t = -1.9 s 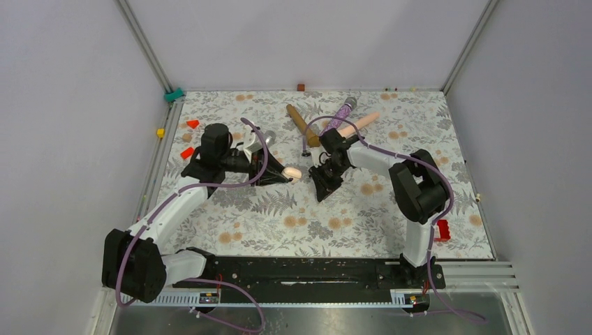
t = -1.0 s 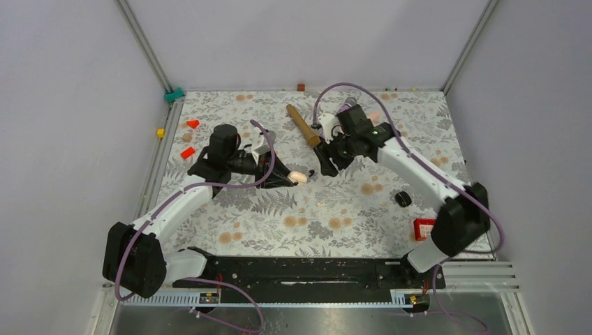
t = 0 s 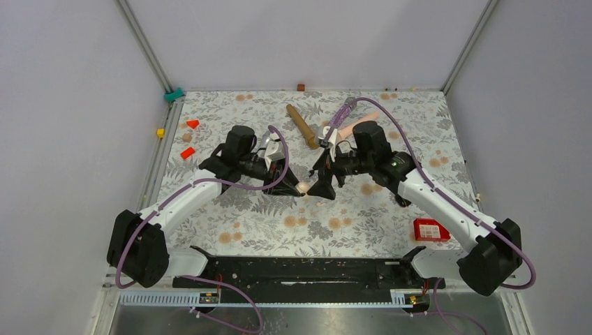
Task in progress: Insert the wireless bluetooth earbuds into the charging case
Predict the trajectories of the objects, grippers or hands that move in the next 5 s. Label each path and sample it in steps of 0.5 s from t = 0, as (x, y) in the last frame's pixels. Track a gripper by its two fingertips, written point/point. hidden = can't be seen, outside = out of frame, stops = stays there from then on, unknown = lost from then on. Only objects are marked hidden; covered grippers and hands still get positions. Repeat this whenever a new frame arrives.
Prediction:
robot's left gripper: (302, 188)/(301, 193) (302, 186)/(301, 191) (301, 189)/(300, 194) (294, 183)/(293, 189) stops
robot's right gripper: (307, 192)/(313, 169) (309, 187)/(317, 163) (317, 178)/(328, 153) (321, 176)/(335, 161) (317, 208)/(325, 201) (314, 214)/(323, 206) (314, 214)/(325, 205) (307, 208)/(318, 199) (314, 209)/(325, 199) stops

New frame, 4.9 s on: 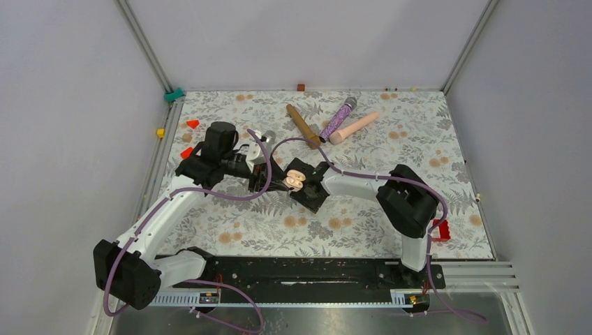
robot's left gripper: (291, 181)/(290, 187) (291, 181)/(290, 187) (290, 181)/(289, 188) (290, 181)/(289, 188) (290, 181)/(289, 188) (290, 181)/(289, 188) (290, 181)/(289, 188) (290, 181)/(289, 187) (298, 177)/(298, 182) (303, 177)/(303, 182) (303, 188)/(302, 193)
robot's right gripper: (315, 209)/(320, 200) (319, 204)/(326, 192) (325, 198)/(333, 186) (315, 197)/(324, 191) (316, 196)/(324, 193) (314, 197)/(322, 196) (316, 198)/(321, 197) (320, 192)/(324, 191) (341, 165)/(345, 161) (341, 175)/(343, 168) (328, 188)/(328, 182)

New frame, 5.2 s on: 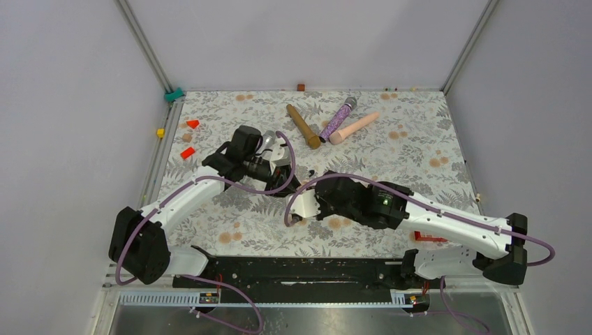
pale pink charging case: (302, 186) (302, 186) (302, 186) (302, 186) (302, 184) (303, 184) (301, 179) (277, 159) (264, 155) stops
robot's left gripper: (303, 190)/(302, 196) (303, 191)/(302, 196) (303, 190)/(302, 196) (303, 190)/(302, 196) (303, 190)/(302, 195) (303, 188)/(302, 193) (303, 185)/(302, 191) (270, 157)/(271, 163) (261, 158)/(261, 165) stops
robot's right gripper: (325, 190)/(324, 184) (320, 191)/(319, 185) (318, 193)/(317, 187) (319, 193)/(318, 187) (316, 193)/(316, 188) (317, 192)/(316, 187) (320, 189)/(320, 183) (324, 210)/(325, 196) (312, 226)/(313, 216) (307, 231)/(305, 217) (307, 229)/(298, 214)

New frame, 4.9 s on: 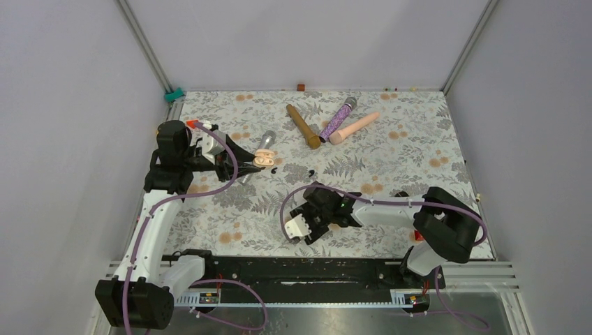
robot's right gripper: (309, 230)/(300, 214) (303, 229)/(293, 220) (304, 233)/(296, 227) (300, 232)/(296, 229) (306, 234)/(303, 230) (324, 224)/(323, 220) (326, 213)/(328, 209) (330, 203)/(335, 196) (325, 210)/(331, 204) (327, 213)/(333, 208) (327, 213)/(332, 209)

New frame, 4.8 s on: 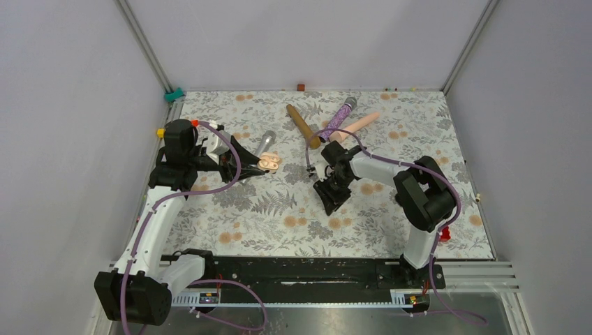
robot's right gripper: (328, 214)/(334, 210) (328, 211)/(330, 209) (333, 190)/(335, 187) (317, 209)/(316, 205) (313, 216)/(311, 208) (315, 206)/(319, 197) (310, 211)/(316, 206) (310, 214)/(316, 211) (311, 213)/(316, 211) (312, 213)/(314, 212) (312, 199)/(314, 198)

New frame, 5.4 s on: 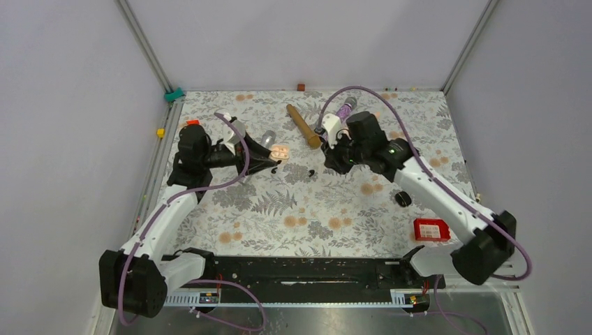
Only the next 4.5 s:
pale pink charging case: (278, 153) (288, 149) (293, 149) (293, 150) (293, 150) (293, 150) (298, 152) (300, 151) (303, 156) (303, 160)
pale pink earbud: hidden hidden hidden hidden (389, 195) (387, 201) (375, 184) (353, 139) (333, 134) (323, 143)
robot's left gripper: (277, 156)/(278, 162) (296, 157)/(297, 162) (290, 153)/(291, 158) (290, 154)/(291, 160) (290, 154)/(291, 159) (290, 154)/(291, 159) (295, 156)/(295, 162) (297, 155)/(298, 160) (301, 157)/(301, 163) (300, 163)/(300, 170)
robot's right gripper: (326, 164)/(327, 162) (339, 142)/(339, 141) (373, 148)/(376, 147) (381, 184)/(388, 181) (387, 197)/(393, 195) (387, 202)/(389, 202) (375, 182)/(376, 181) (356, 131)/(358, 131) (333, 131)/(334, 130) (324, 146)/(324, 145)

